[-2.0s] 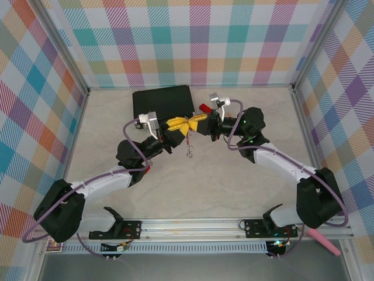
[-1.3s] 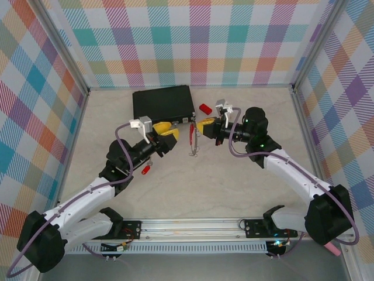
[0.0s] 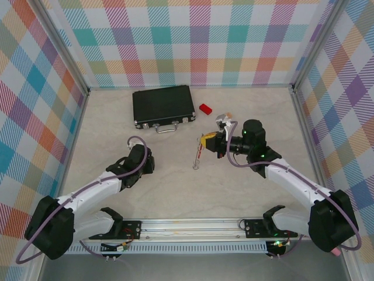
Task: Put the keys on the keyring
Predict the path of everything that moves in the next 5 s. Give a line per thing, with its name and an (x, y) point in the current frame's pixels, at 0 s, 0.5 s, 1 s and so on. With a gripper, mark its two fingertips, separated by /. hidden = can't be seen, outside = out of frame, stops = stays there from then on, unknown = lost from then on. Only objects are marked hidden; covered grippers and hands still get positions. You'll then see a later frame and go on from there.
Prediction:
robot's left gripper: (139, 161)/(149, 160) (136, 163)/(144, 161) (142, 159)/(147, 158) (144, 158)/(149, 158) (145, 162)/(149, 161) (146, 164)/(149, 164) (147, 165)/(150, 165) (149, 165)/(150, 165) (148, 166)/(151, 165) (149, 165)/(151, 165) (150, 162)/(150, 162)

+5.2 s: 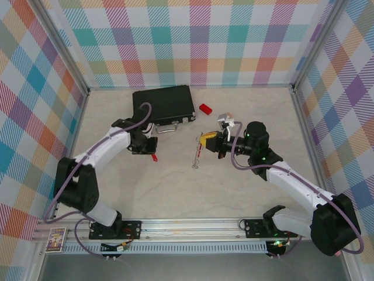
key with red tag: (154, 156) (168, 143) (183, 132) (190, 140) (190, 141) (191, 143) (193, 145) (194, 146) stops
robot's left gripper: (152, 152)/(152, 152) (165, 140)/(165, 140) (182, 129)/(182, 129) (189, 137)/(189, 137) (189, 137)/(189, 137) (191, 140)/(191, 140) (192, 142)/(192, 142) (193, 140)/(193, 140) (194, 143)/(194, 143) stops

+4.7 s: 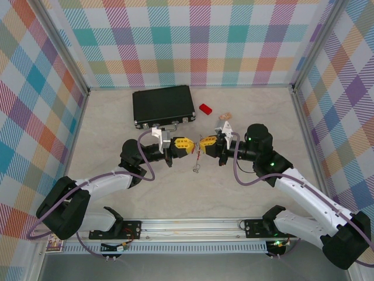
robot's left gripper: (194, 144)/(194, 144) (194, 144)/(194, 144) (195, 145)/(195, 145) (194, 144)/(194, 144) (191, 150)/(191, 150) stops
robot's right gripper: (200, 144)/(200, 144) (200, 144)/(200, 144) (200, 144)/(200, 144) (201, 145)/(201, 145) (199, 146)/(199, 145) (197, 149)/(197, 148) stops

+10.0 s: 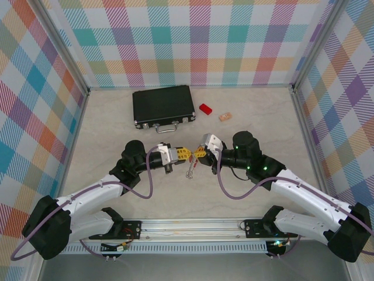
metal keyring holder with red grip: (193, 162) (195, 161) (197, 159) (199, 158) (201, 155) (202, 157) (203, 162) (202, 160) (201, 159) stops
key with red tag: (191, 157) (190, 156) (189, 154) (188, 152) (187, 151) (188, 151) (190, 154) (194, 155) stops
robot's left gripper: (191, 153)/(191, 153) (191, 155)/(191, 155) (190, 151)/(190, 151) (187, 147)/(187, 147) (186, 146)/(186, 146) (186, 146)/(186, 146) (188, 150)/(188, 150) (194, 151)/(194, 151) stops
robot's right gripper: (194, 154)/(194, 154) (195, 153)/(195, 153) (197, 155)/(197, 155) (199, 152)/(199, 152) (199, 153)/(199, 153) (199, 152)/(199, 152) (203, 155)/(203, 155) (205, 153)/(205, 153) (200, 151)/(200, 151) stops

